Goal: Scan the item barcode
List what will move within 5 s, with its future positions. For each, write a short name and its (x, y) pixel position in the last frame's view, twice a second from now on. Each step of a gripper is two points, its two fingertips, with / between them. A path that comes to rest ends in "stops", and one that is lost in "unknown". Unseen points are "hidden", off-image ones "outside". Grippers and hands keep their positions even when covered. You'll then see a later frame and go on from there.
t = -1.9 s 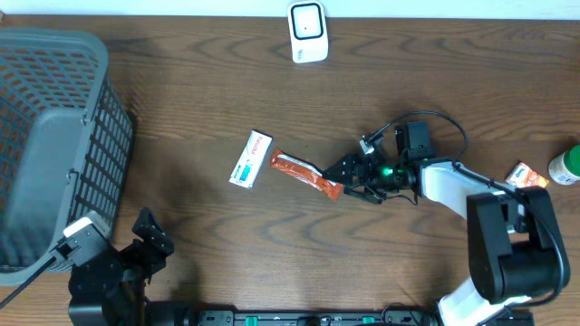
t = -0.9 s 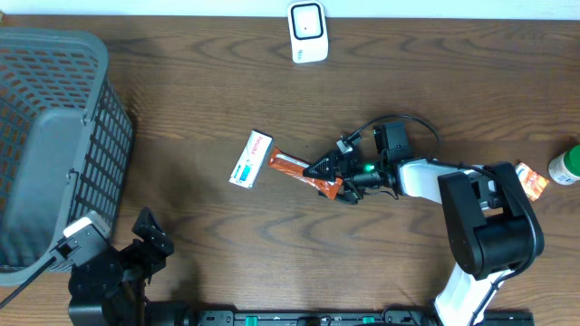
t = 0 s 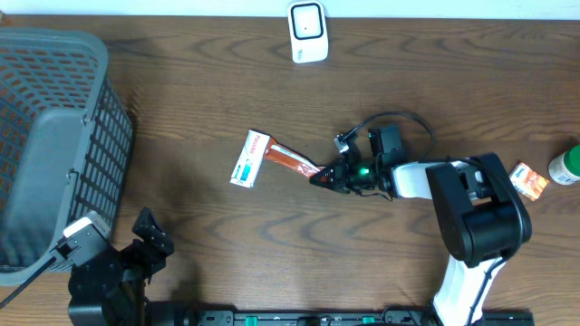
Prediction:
red-orange snack bar: (298, 163) (307, 183) (308, 181) (317, 147) (330, 98) (333, 36) (333, 28) (331, 23) (297, 44) (292, 53) hidden
robot's right gripper: (314, 182)/(314, 182) (328, 199)/(328, 199) (329, 192)/(329, 192) (337, 185)/(337, 185) (351, 124)/(351, 124) (360, 43)/(360, 43) (360, 1)/(360, 1) (344, 26)/(344, 26) (294, 67)/(294, 67) (310, 53)/(310, 53) (420, 32)/(420, 32)

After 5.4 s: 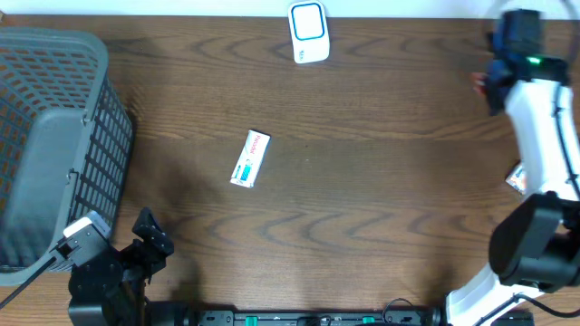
red-orange snack bar: (500, 88) (543, 138) (544, 153) (546, 168) stops
white Panadol box: (250, 158) (250, 158) (250, 158) (250, 158) (250, 158) (250, 158) (266, 168) (280, 177) stops
robot's right gripper: (529, 91)/(529, 91) (512, 108)/(565, 115) (373, 77)/(413, 84) (258, 127)/(301, 131) (235, 129)/(276, 137) (239, 139)/(278, 149) (252, 152)/(275, 154) (271, 184)/(298, 159) (256, 170)/(283, 140) (255, 175)/(287, 151) (268, 179)/(297, 160)

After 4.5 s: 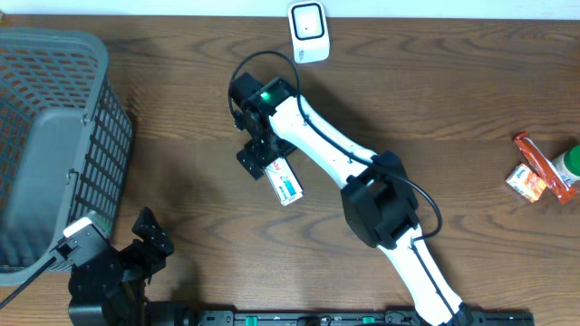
white Panadol box: (281, 177) (281, 177) (283, 182) (271, 178) (296, 153) (318, 130) (335, 89) (338, 28) hidden (307, 7) (305, 8)
robot's right gripper: (255, 175)/(287, 151) (268, 179)/(297, 160) (271, 178)/(284, 171) (261, 175)/(272, 171) (289, 147)/(296, 148) (309, 125)/(316, 125) (330, 74)/(341, 71) (339, 2)/outside outside (301, 5)/outside outside

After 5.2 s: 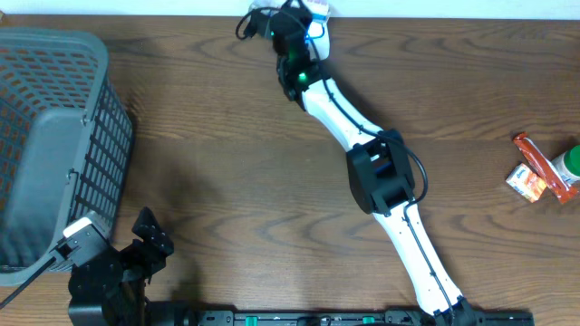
white Panadol box: (303, 9) (294, 28) hidden (480, 137) (500, 169) stops
robot's right gripper: (290, 8)/outside (283, 28)/(285, 16) (385, 59)/(396, 50) (491, 144)/(515, 148) (527, 78)/(561, 109) outside (543, 89)/outside (519, 289)/outside outside outside (496, 216)/outside

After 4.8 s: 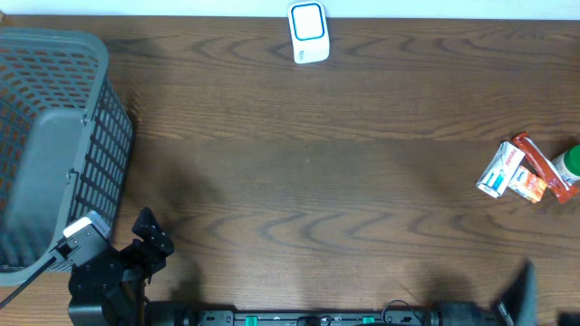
robot's left gripper: (112, 234)/(155, 213) (112, 234)/(155, 213) (112, 234)/(155, 213) (112, 234)/(155, 213) (112, 234)/(155, 213) (109, 235)/(158, 211) (126, 194)/(169, 179) (140, 192)/(188, 184) (146, 191)/(195, 187) (153, 189)/(202, 188) (153, 189)/(202, 188)
robot's right gripper: (534, 261)/outside (471, 191)/(547, 190) (440, 171)/(499, 170) (425, 183)/(476, 184) stops

